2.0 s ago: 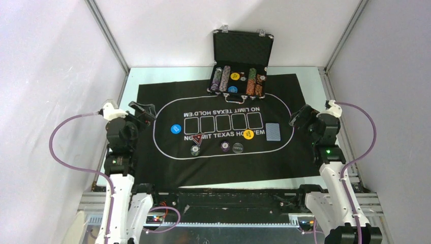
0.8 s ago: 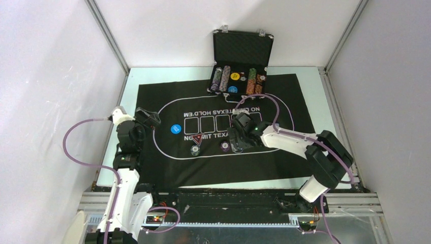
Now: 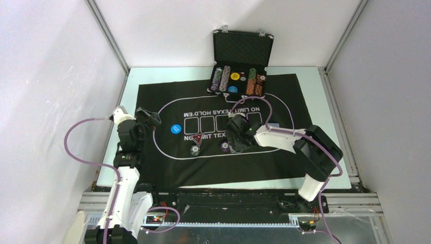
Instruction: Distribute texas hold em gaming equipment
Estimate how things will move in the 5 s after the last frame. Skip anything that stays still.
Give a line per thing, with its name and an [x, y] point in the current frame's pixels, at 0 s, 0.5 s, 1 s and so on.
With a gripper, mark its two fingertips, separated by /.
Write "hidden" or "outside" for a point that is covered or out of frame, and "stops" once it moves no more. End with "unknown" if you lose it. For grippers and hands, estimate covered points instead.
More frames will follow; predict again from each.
clear round dealer button: [238, 148] [238, 148] [240, 148] [263, 131] [297, 124] [304, 123] [303, 123] hidden hidden hidden hidden
left gripper: [154, 129]/[160, 122] [154, 129]/[161, 122] [154, 129]/[161, 122] [155, 130]/[161, 122] [155, 131]/[162, 122] [156, 131]/[163, 122] [158, 130]/[165, 121] [167, 120]/[177, 112] [164, 129]/[182, 120] [166, 130]/[182, 124] [169, 128]/[184, 124]
right gripper: [232, 151]/[244, 146] [232, 150]/[244, 146] [234, 151]/[247, 146] [257, 132]/[269, 132] [291, 120]/[303, 127] [296, 116]/[312, 127] [290, 114]/[310, 127] [286, 121]/[298, 129] [286, 132]/[297, 138] stops

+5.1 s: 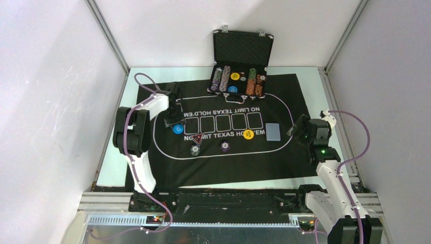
blue small blind button: [178, 129] [176, 126] [187, 132] [215, 154] [225, 162] [229, 163] stops
yellow big blind button: [249, 134] [249, 134] [249, 134] [249, 134] [249, 134] [249, 134] [249, 134] [249, 134] [248, 134] [248, 134] [237, 128]
left gripper: [170, 127]/[185, 124] [168, 126]/[183, 121] [180, 132]/[193, 129] [209, 152]/[221, 155] [219, 158]/[232, 164] [223, 158]/[237, 165] [229, 152]/[244, 159] [238, 138]/[252, 144] [242, 132]/[255, 138] [242, 133]/[254, 138] [230, 127]/[243, 132]

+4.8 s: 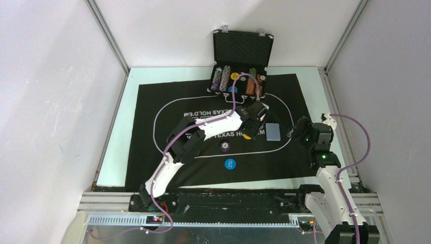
yellow big blind button: [248, 134] [222, 121] [154, 120] [148, 127] [145, 131] [145, 131] [145, 131] hidden hidden hidden hidden
left gripper: [242, 133]/[254, 138] [216, 121]/[228, 123] [149, 122]/[161, 115] [142, 129]/[156, 121] [135, 134]/[154, 123] [140, 128]/[157, 117] [155, 124]/[170, 113] [162, 124]/[177, 115] [165, 124]/[180, 116] stops
right gripper: [288, 135]/[300, 142] [288, 135]/[300, 142] [289, 135]/[300, 142] [289, 135]/[300, 142] [289, 135]/[300, 142] [287, 134]/[298, 141] [279, 133]/[290, 140] [266, 127]/[278, 132] [242, 130]/[255, 130] [223, 141]/[237, 137] [219, 148]/[233, 142]

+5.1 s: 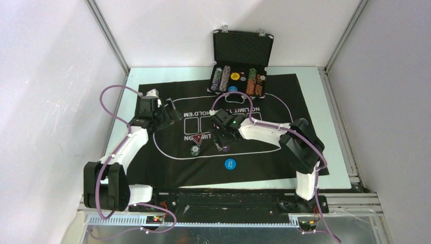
purple poker chip: [225, 145] [225, 145] [225, 145] [232, 138] [249, 121] [285, 105] [298, 103] stops
right gripper: [220, 149]/[232, 143] [220, 148]/[231, 143] [220, 148]/[231, 142] [227, 140]/[238, 137] [245, 121]/[255, 122] [280, 103]/[291, 107] [292, 98]/[305, 106] [284, 100]/[303, 110] [251, 121]/[268, 123] [222, 141]/[236, 136] [218, 148]/[233, 141]

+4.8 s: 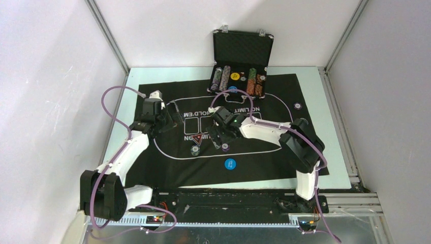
purple poker chip: [225, 146] [225, 146] [225, 146] [225, 146] [225, 146] [225, 146] [225, 146] [225, 146] [224, 145] [227, 145] [240, 154]
right gripper: [218, 148]/[233, 141] [220, 149]/[232, 143] [221, 149]/[232, 144] [221, 149]/[232, 144] [220, 148]/[232, 142] [220, 148]/[232, 143] [220, 149]/[232, 143] [220, 149]/[231, 143] [220, 148]/[231, 143] [222, 147]/[233, 142] [235, 156]/[246, 152]

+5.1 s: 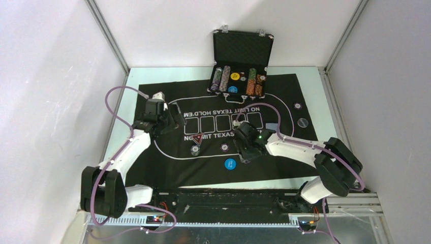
purple poker chip: [225, 147] [225, 147] [225, 147] [225, 147] [225, 147] [225, 147] [225, 147] [220, 144] [184, 144] [148, 143] [145, 142]
left gripper: [170, 131]/[185, 123] [181, 133]/[195, 128] [198, 133]/[211, 130] [210, 139]/[225, 143] [217, 144]/[232, 150] [218, 145]/[231, 149] [218, 145]/[230, 150] [214, 143]/[225, 147] [179, 146]/[190, 143] [143, 146]/[155, 139] [136, 146]/[152, 137]
right gripper: [241, 161]/[253, 157] [238, 163]/[255, 158] [246, 155]/[261, 151] [268, 147]/[282, 150] [280, 143]/[293, 150] stops

